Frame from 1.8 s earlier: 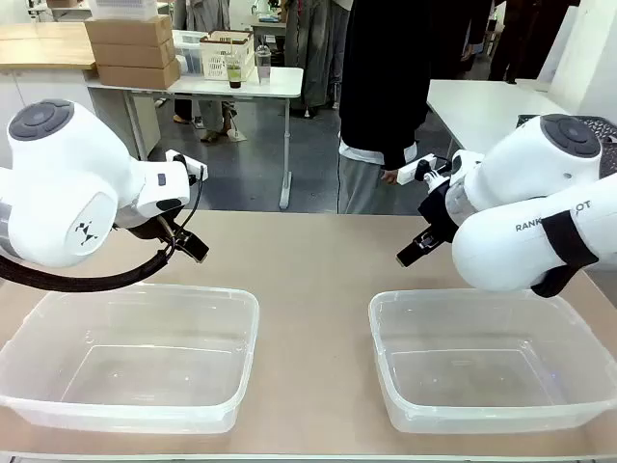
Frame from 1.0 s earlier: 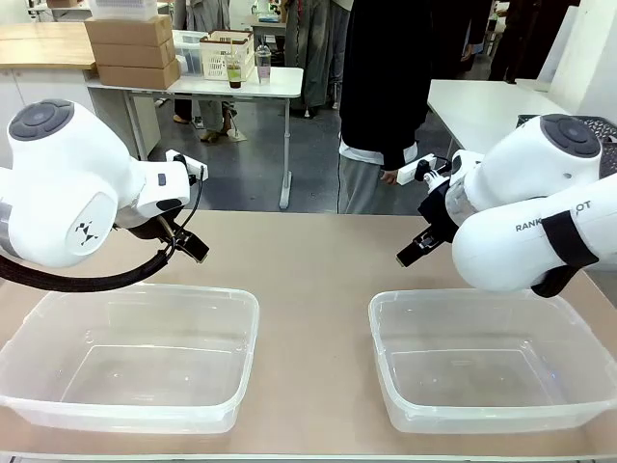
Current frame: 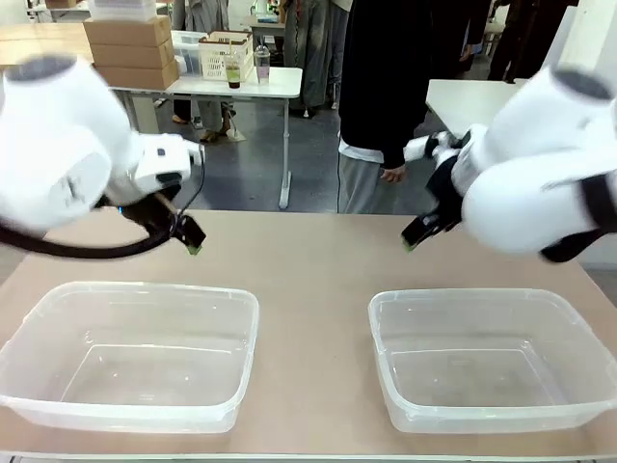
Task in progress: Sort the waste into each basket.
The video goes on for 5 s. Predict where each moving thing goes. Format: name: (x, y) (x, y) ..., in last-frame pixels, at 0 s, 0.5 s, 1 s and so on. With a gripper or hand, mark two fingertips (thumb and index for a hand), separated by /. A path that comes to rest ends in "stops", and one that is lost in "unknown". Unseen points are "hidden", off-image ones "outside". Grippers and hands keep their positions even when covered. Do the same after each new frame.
dark gray perforated basket: hidden (583, 150) (583, 150) (567, 158) (523, 222) (514, 234) stops
crushed red can: hidden hidden hidden hidden (519, 210) (519, 210) (519, 210) hidden hidden hidden (536, 206)
crushed clear plastic bottle: hidden hidden hidden hidden (492, 231) (492, 231) (492, 231) (494, 235) (499, 236) (502, 236) (505, 236)
hand on the left: (405, 174)/(398, 181) (414, 154)/(407, 162) (379, 157)/(371, 165) (347, 175)/(343, 183) (341, 191)/(338, 201) (336, 194)/(333, 203) (433, 151)/(434, 160) (545, 234)/(554, 254) (505, 203)/(505, 214) (506, 204)/(506, 217) (508, 205)/(506, 220)
hand on the right: outside (468, 104)/(475, 109) outside (558, 122)/(571, 123) (544, 187)/(560, 188) (546, 189)/(561, 199) (511, 183)/(537, 198) (516, 191)/(530, 201) (526, 229)/(553, 253) (527, 217)/(552, 232) (528, 205)/(550, 211)
robot's left gripper: (197, 253)/(160, 234) (182, 241)/(133, 221) (186, 229)/(147, 216) outside/(34, 143) outside/(8, 131) outside/(5, 132) outside/(9, 161) outside outside outside (54, 284)/outside
robot's right gripper: (441, 230)/(405, 248) (495, 202)/(443, 224) (511, 201)/(458, 202) outside outside outside (611, 128)/outside (414, 221)/(366, 175) (322, 294)/(265, 263) (314, 316)/(253, 281) (280, 367)/(216, 345)

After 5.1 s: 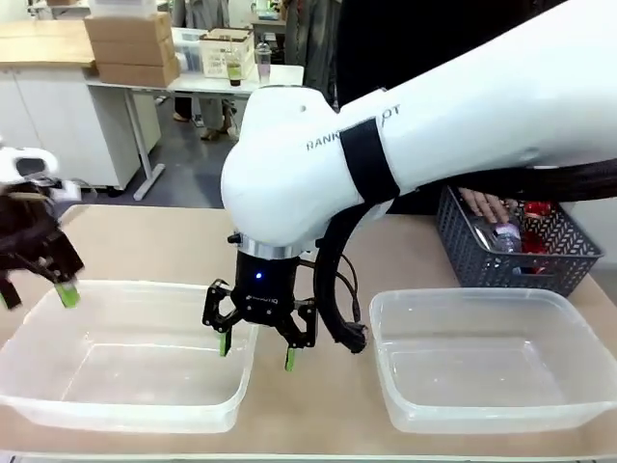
clear plastic bin: (127, 355) (127, 355) (127, 355) (127, 355) (127, 355) (127, 355) (126, 355) (128, 347) (154, 328) (180, 325) (204, 317)
crushed black Pepsi can: hidden hidden hidden hidden hidden (489, 217) hidden (516, 208) (518, 216) (513, 222) (511, 214)
crushed red can: (536, 206) (532, 219) (529, 232) (529, 242) (522, 239) (512, 233) (504, 219) (492, 211) (486, 209) (488, 216) (487, 215)
crushed clear plastic bottle: (505, 236) (503, 237) (501, 238) (498, 240) (495, 242) (493, 243) (501, 237) (512, 236) (525, 245) stops
hand on the left: (508, 205)/(506, 221) (507, 209)/(502, 225) (506, 212)/(497, 230) (525, 222)/(516, 240) (512, 218)/(505, 235) (488, 206)/(476, 220) (498, 205)/(482, 218) (494, 202)/(478, 216) (495, 197)/(476, 214) (508, 207)/(496, 225) (496, 199)/(483, 215)
hand on the right: (528, 203)/(550, 207) (522, 211)/(547, 219) (516, 219)/(544, 230) (523, 217)/(545, 233) (517, 217)/(543, 237) (507, 222)/(530, 241) (510, 206)/(524, 211) (509, 193)/(531, 204) (513, 198)/(543, 227) (503, 193)/(527, 218) (500, 192)/(527, 211)
robot's left gripper: (63, 302)/(8, 305) (68, 316)/(18, 317) (64, 322)/(9, 329) (36, 321)/outside (47, 347)/outside (51, 353)/(8, 356) (38, 347)/(16, 348) (38, 340)/(31, 340) (62, 317)/(55, 318) (100, 316)/(93, 316) (99, 316)/(92, 316)
robot's right gripper: (285, 370)/(222, 352) (280, 367)/(218, 349) (281, 372)/(220, 355) (279, 370)/(219, 355) (276, 368)/(216, 354) (277, 375)/(227, 365) (263, 370)/(241, 366) (253, 365)/(244, 363) (288, 337)/(278, 335) (343, 341)/(332, 340) (335, 333)/(325, 331)

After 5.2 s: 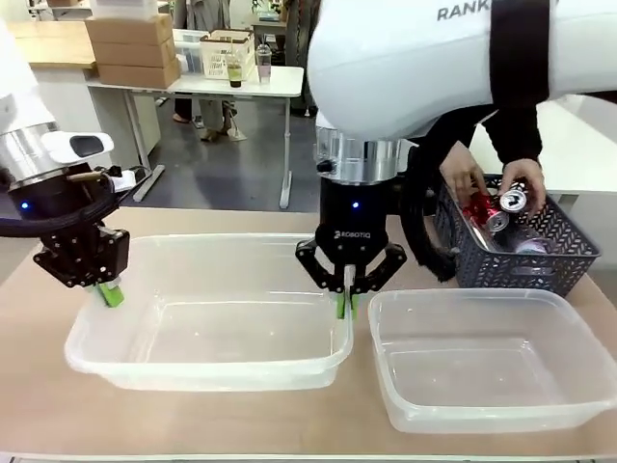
clear plastic bin: (214, 312) (269, 286) (296, 269) (299, 264) stops
crushed black Pepsi can: (512, 207) (517, 217) hidden hidden hidden (325, 104) (298, 206) (291, 242) (290, 255) (289, 267) (286, 272)
crushed red can: (485, 212) (493, 223) (505, 233) (496, 229) (488, 225) (489, 228) (490, 229) (443, 231) (384, 235) (326, 239) (304, 243)
twisted red can: hidden hidden (484, 234) (502, 244) (514, 251) (514, 251) (514, 251) (513, 249) (512, 247) (511, 245) (455, 249)
hand on the left: (485, 191)/(468, 205) (479, 196)/(468, 210) (490, 208)/(480, 223) (492, 201)/(485, 215) (441, 163)/(431, 184) (363, 114)/(343, 148) (310, 183)/(291, 213) (311, 196)/(294, 220) (323, 188)/(307, 205) (335, 179)/(321, 191) (341, 188)/(329, 199)
hand on the right: (501, 194)/(533, 210) (510, 192)/(532, 208) (508, 194)/(524, 209) (502, 192)/(514, 207) (492, 193)/(507, 207) (479, 197)/(500, 210) (482, 211)/(501, 217) (487, 220)/(507, 222) (491, 226)/(513, 228) (496, 233)/(520, 233) (496, 209)/(516, 208)
robot's left gripper: (118, 305)/(110, 306) (177, 277)/(169, 279) (201, 247)/(194, 249) (200, 254)/(193, 255) stops
robot's right gripper: (354, 316)/(344, 315) (399, 287)/(389, 287) (415, 271)/(406, 270) (414, 260)/(405, 259) stops

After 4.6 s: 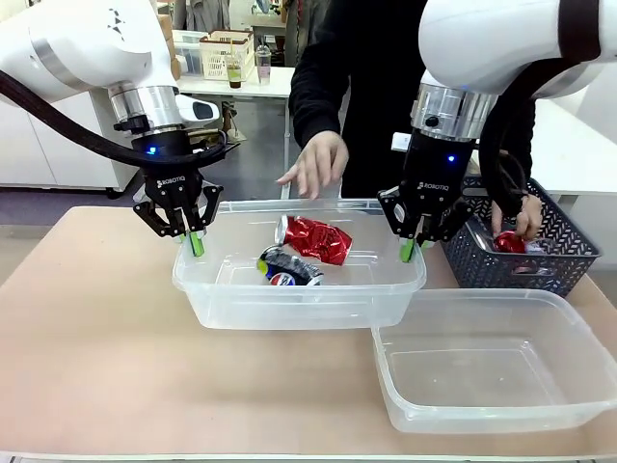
clear plastic bin: (300, 264) (300, 264) (300, 264) (300, 264) (300, 264) (300, 264) (299, 244) (297, 219) (296, 204) stops
crushed black Pepsi can: (289, 270) (285, 272) (280, 275) (275, 276) (271, 276) (271, 276) (270, 255) (269, 228) (269, 213) stops
crushed red can: (314, 239) (301, 244) (288, 248) (274, 251) (265, 252) (265, 252) (265, 232) (264, 208) (265, 194) stops
twisted red can: (511, 245) (441, 249) (371, 254) (329, 258) (315, 260) (315, 260) (313, 240) (311, 216) (309, 201) stops
hand on the left: (337, 177)/(324, 188) (342, 190)/(330, 201) (347, 203)/(336, 215) (333, 197)/(325, 207) (292, 156)/(293, 177) (240, 146)/(241, 189) (231, 147)/(230, 193) (233, 146)/(230, 192) (235, 146)/(230, 191) stops
hand on the right: (496, 234)/(522, 234) (496, 203)/(515, 202) (496, 172)/(509, 169) (483, 162)/(492, 162) outside (384, 138)/(362, 193) (380, 146)/(354, 194) (374, 156)/(344, 194) (372, 162)/(339, 194) stops
robot's left gripper: (201, 255)/(193, 257) (201, 255)/(193, 257) (201, 255)/(193, 257) (201, 255)/(193, 257) (201, 255)/(193, 257) (201, 255)/(193, 257) (202, 223)/(194, 225) (208, 194)/(201, 195) (212, 192)/(205, 194) stops
robot's right gripper: (414, 260)/(405, 259) (414, 260)/(405, 259) (414, 260)/(405, 259) (414, 260)/(405, 259) (414, 260)/(405, 259) (414, 260)/(405, 259) (405, 240)/(397, 239) (392, 203)/(385, 203) stops

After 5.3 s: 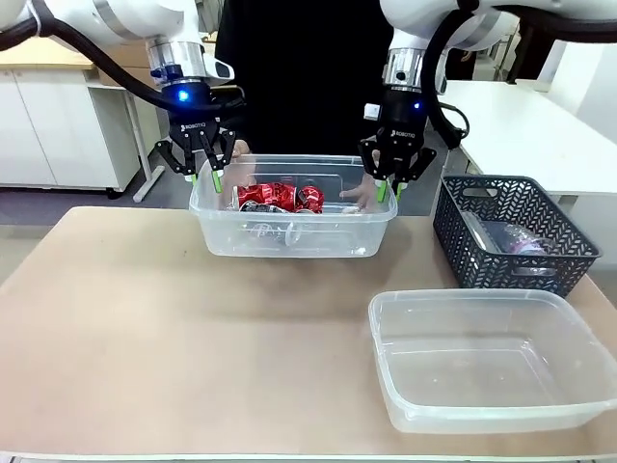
clear plastic bin: (293, 206) (294, 206) (292, 209) (292, 209) (292, 209) (290, 199) (288, 187) (273, 176) (204, 173) (133, 205) (104, 229)
crushed black Pepsi can: (268, 216) (269, 216) (267, 218) (267, 218) (268, 219) (266, 208) (264, 194) (262, 183) hidden hidden hidden
crushed red can: (265, 197) (267, 197) (266, 198) (266, 199) (267, 200) (266, 190) (266, 178) (265, 168) hidden (118, 232) (120, 236)
twisted red can: (308, 204) (309, 204) (308, 205) (308, 206) (308, 206) (307, 197) (305, 184) (304, 175) hidden hidden hidden
hand on the left: (239, 149)/(232, 194) (241, 149)/(234, 194) (242, 150)/(234, 195) (242, 151)/(234, 196) (242, 151)/(234, 197) (234, 144)/(232, 187) (223, 135)/(230, 175) (208, 129)/(215, 162) (172, 130)/(154, 144) (144, 146)/(120, 149) outside
hand on the right: (374, 160)/(340, 195) (377, 157)/(341, 194) (375, 159)/(340, 195) (375, 160)/(340, 195) (375, 160)/(340, 195) (371, 154)/(338, 188) (366, 146)/(334, 179) (362, 140)/(332, 173) outside outside outside
robot's left gripper: (220, 191)/(199, 195) (230, 169)/(190, 178) (231, 169)/(186, 176) (231, 168)/(186, 175) (231, 167)/(186, 174) (214, 158)/(164, 162) (188, 209)/(133, 204) (192, 212)/(137, 207) (327, 308)/(267, 305) (429, 379)/(363, 375) (421, 385)/(355, 380)
robot's right gripper: (396, 195)/(379, 193) (400, 177)/(364, 172) (408, 169)/(363, 164) (408, 169)/(362, 164) (408, 168)/(362, 163) (455, 142)/(401, 128) (545, 199)/(480, 194) (546, 201)/(480, 197) outside/(567, 283) outside outside

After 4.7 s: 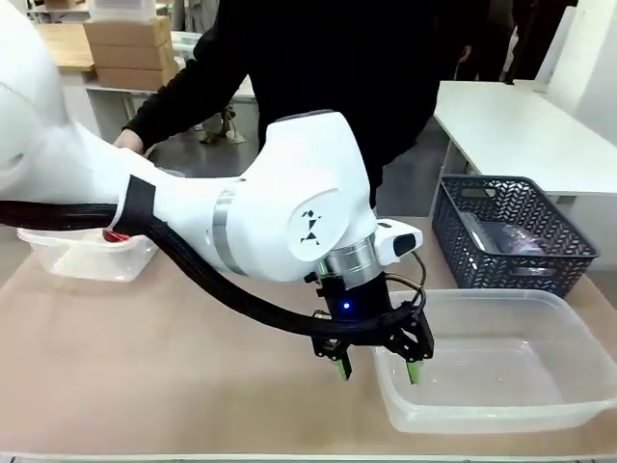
clear plastic bin: (493, 359) (493, 359) (493, 359) (493, 359) (493, 359) (493, 359) (491, 359) (488, 357) (486, 354) (456, 329) (400, 302)
crushed clear plastic bottle: (523, 243) (523, 243) (523, 242) (522, 241) (521, 240) (522, 210) (509, 233) (507, 241) (510, 240) (515, 229) hidden
hand on the left: (135, 156)/(114, 156) outside outside outside (537, 236)/(523, 251) (527, 237)/(526, 252) (512, 233)/(498, 243) (513, 236)/(495, 240) (511, 233)/(502, 242) (499, 213)/(486, 231) (484, 210)/(475, 222)
hand on the right: outside outside outside outside (501, 183)/(527, 213) (519, 181)/(543, 200) (506, 212)/(524, 232) (497, 198)/(518, 220) (512, 195)/(526, 217) (520, 200)/(541, 209) outside
robot's left gripper: (425, 381)/(359, 377) (416, 383)/(351, 378) (414, 363)/(350, 367) (416, 352)/(354, 360) (397, 341)/(340, 354) (404, 355)/(348, 365) (389, 363)/(350, 367) (382, 368)/(368, 369) (380, 366)/(373, 366) (345, 342)/(338, 342) (271, 301)/(263, 302)
robot's right gripper: outside outside outside/(605, 368) outside/(607, 374) outside/(599, 395) outside/(602, 407) outside/(591, 389) (589, 369)/(583, 369) (589, 370)/(583, 370) (577, 351)/(571, 350) (495, 296)/(489, 295)

